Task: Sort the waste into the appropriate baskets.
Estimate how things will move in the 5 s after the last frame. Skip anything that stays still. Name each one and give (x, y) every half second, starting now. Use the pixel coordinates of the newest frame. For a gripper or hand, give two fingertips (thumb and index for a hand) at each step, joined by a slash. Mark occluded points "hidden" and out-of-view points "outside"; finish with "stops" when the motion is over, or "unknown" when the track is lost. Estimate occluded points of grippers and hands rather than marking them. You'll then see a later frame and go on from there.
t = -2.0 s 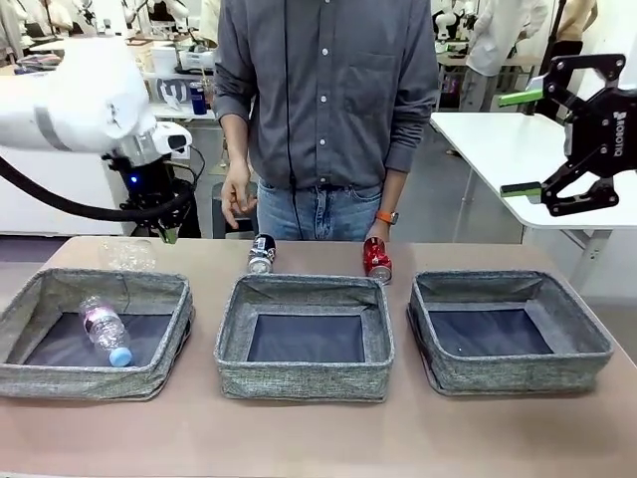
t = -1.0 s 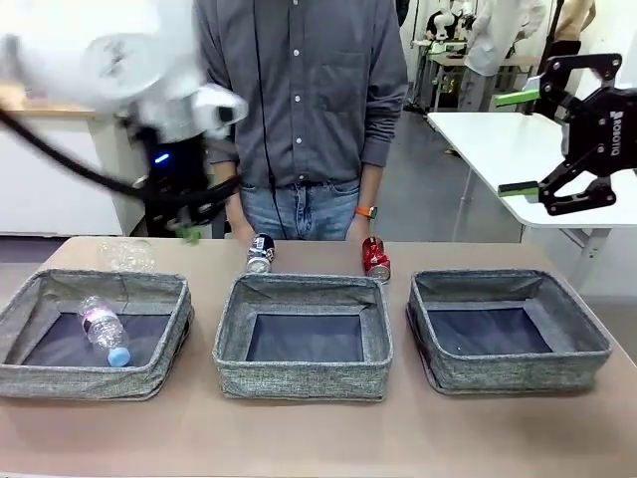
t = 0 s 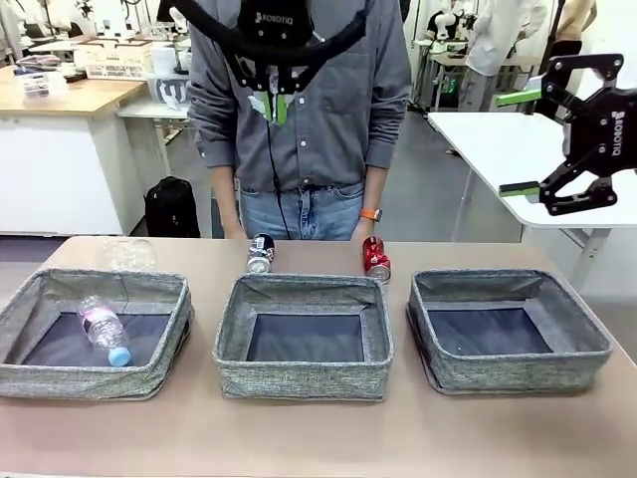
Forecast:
crumpled white paper: (267, 105) (296, 78) (295, 80) (295, 80) (295, 80) (295, 80) (295, 80) (319, 97) (357, 131) (446, 235) (504, 294)
hand on the left: (244, 241)/(237, 252) (270, 239)/(262, 251) (266, 239)/(259, 251) stops
hand on the right: (352, 241)/(360, 253) (373, 241)/(380, 253) (371, 242)/(378, 254) (370, 241)/(377, 253) (374, 239)/(384, 253) (406, 231)/(426, 250) (437, 223)/(469, 248) stops
robot's left gripper: (280, 122)/(274, 121) (308, 93)/(302, 94) (308, 95)/(301, 96) (308, 95)/(301, 96) (308, 95)/(301, 96) (308, 95)/(301, 96) (308, 95)/(301, 96) (308, 95)/(302, 96) (383, 146)/(377, 147) (518, 304)/(512, 305) (511, 300)/(505, 300)
robot's right gripper: (498, 188)/(494, 106) (498, 188)/(494, 106) (498, 188)/(494, 106) (498, 188)/(494, 106) (498, 188)/(494, 106) (498, 188)/(494, 106) (498, 188)/(494, 106) (498, 188)/(494, 106) outside outside outside

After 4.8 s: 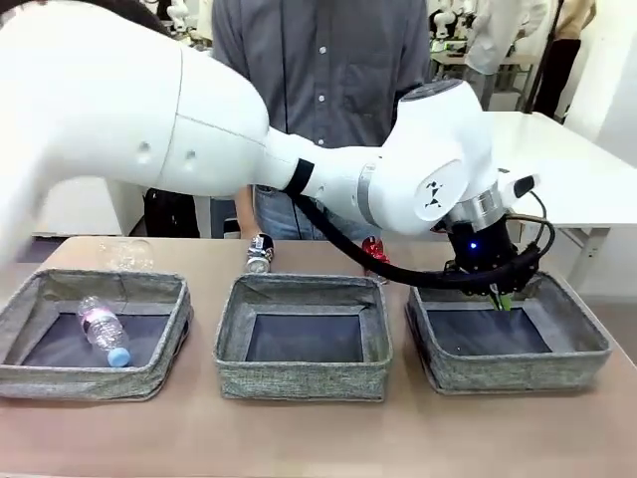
crumpled white paper: (499, 298) (510, 297) (502, 315) (496, 328) (491, 339) (487, 348) stops
hand on the left: (261, 239)/(254, 251) (263, 239)/(256, 251) (263, 239)/(256, 251) (262, 239)/(255, 251) (260, 239)/(253, 251) (257, 239)/(250, 251) (247, 238)/(240, 250) (242, 239)/(236, 251) (259, 239)/(253, 251) (264, 239)/(257, 251) (267, 229)/(257, 243)
hand on the right: (437, 223)/(469, 248) (440, 223)/(471, 248) (438, 222)/(469, 247) (416, 225)/(439, 245) (388, 230)/(402, 242) (363, 234)/(370, 241) (352, 237)/(359, 247) (350, 239)/(357, 251) (362, 240)/(370, 252) stops
robot's left gripper: (510, 308)/(504, 308) (520, 304)/(514, 304) (538, 300)/(488, 297) (539, 298)/(486, 296) (521, 272)/(463, 272) (403, 172)/(352, 184) (292, 162)/(252, 200) (247, 160)/(225, 216) (247, 158)/(241, 218) (242, 148)/(234, 209) (243, 150)/(235, 210)
robot's right gripper: outside outside outside outside outside outside (475, 214)/(463, 141) (417, 203)/(415, 132) (437, 223)/(432, 156) stops

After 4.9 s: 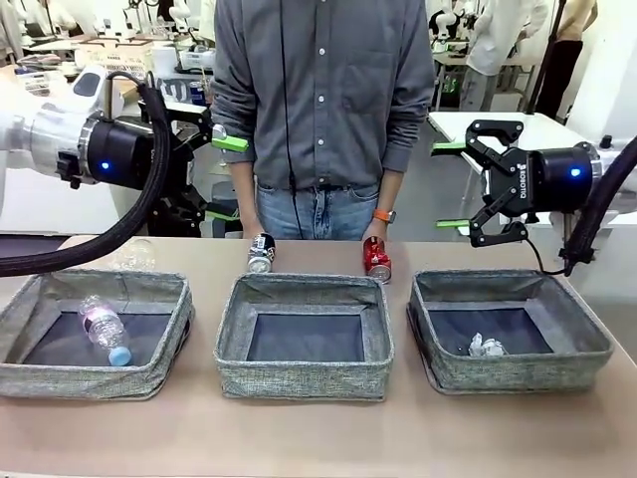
hand on the left: (264, 239)/(257, 251) (279, 190)/(260, 214) (282, 183)/(264, 218) stops
robot's left gripper: (243, 150)/(235, 210) (243, 150)/(235, 210) (243, 150)/(235, 210) (243, 150)/(235, 210) (267, 201)/(229, 230) (267, 203)/(228, 229) (266, 204)/(227, 229) (264, 215)/(223, 231) (275, 228)/(234, 234) (277, 243)/(238, 245) (275, 252)/(238, 256)

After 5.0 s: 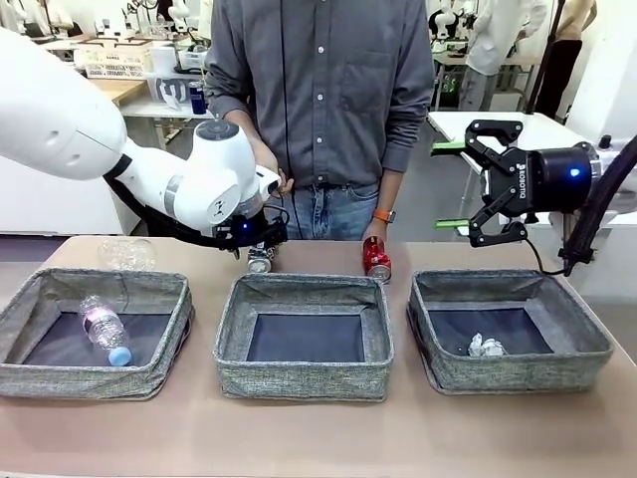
black soda can: (261, 254) (261, 254) (262, 255) (261, 254) (247, 247) (230, 241) (214, 238) (224, 242) (321, 133) (330, 57) (327, 48)
hand on the left: (283, 187)/(266, 222) (283, 188)/(267, 223) (284, 188)/(267, 223) (283, 190)/(269, 223) (282, 198)/(278, 222) (267, 215)/(267, 231) (239, 240)/(232, 252) (234, 241)/(228, 252) (248, 239)/(241, 251) (265, 239)/(257, 251) (267, 239)/(259, 252)
hand on the right: (363, 240)/(371, 252) (364, 240)/(371, 252) (364, 240)/(371, 252) (364, 240)/(371, 252) (361, 241)/(368, 253) (354, 240)/(361, 252) (344, 239)/(351, 251) (343, 239)/(350, 251) (354, 240)/(361, 252) (365, 240)/(372, 252) (366, 240)/(373, 252)
robot's left gripper: (275, 252)/(238, 256) (271, 259)/(249, 261) (270, 259)/(255, 260) (271, 258)/(254, 259) (264, 242)/(246, 244) (247, 248)/(225, 249) (219, 236)/(194, 239) (240, 240)/(215, 242) (359, 125)/(326, 133) (346, 54)/(311, 60) (349, 58)/(315, 64)

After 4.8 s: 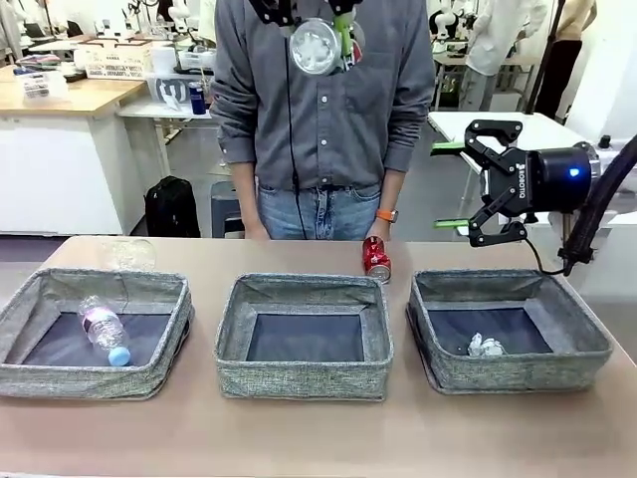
black soda can: (324, 47) (331, 51) (331, 51) (331, 51) (331, 53) (329, 57) (327, 62) (314, 158) (300, 254) (290, 329) (292, 329)
hand on the left: (268, 239)/(260, 252) (266, 239)/(259, 252) (266, 239)/(259, 252) (283, 223)/(281, 235) (310, 203)/(313, 216) (314, 211)/(306, 233) (318, 218)/(300, 250) stops
robot's left gripper: (344, 54)/(310, 60) (349, 58)/(315, 64) (349, 58)/(315, 63) (349, 58)/(315, 63) (349, 58)/(315, 63) (349, 58)/(315, 63) (345, 69)/(312, 73) (325, 207)/(296, 205) (295, 315)/(268, 314) (304, 323)/(279, 323) (312, 315)/(273, 315)

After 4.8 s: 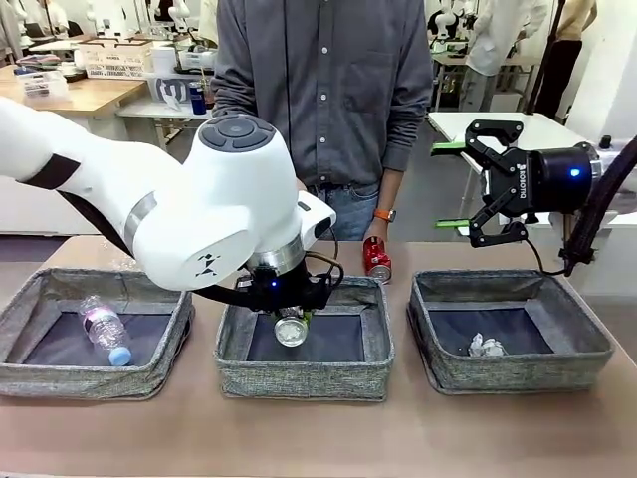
black soda can: (292, 324) (293, 337) (295, 348) stops
hand on the left: (317, 219)/(300, 250) (316, 217)/(301, 245) (302, 221)/(290, 243) (253, 239)/(247, 251) (258, 239)/(251, 251) (263, 239)/(256, 251) (269, 239)/(261, 251) (265, 239)/(258, 251) (265, 239)/(258, 251) (264, 239)/(257, 251) (221, 222)/(204, 238)
robot's left gripper: (315, 315)/(269, 315) (320, 308)/(267, 308) (314, 251)/(259, 249) (331, 182)/(279, 203) (331, 182)/(279, 203) (329, 166)/(281, 196) (305, 168)/(278, 215) (174, 134)/(172, 194) (184, 138)/(179, 197) stops

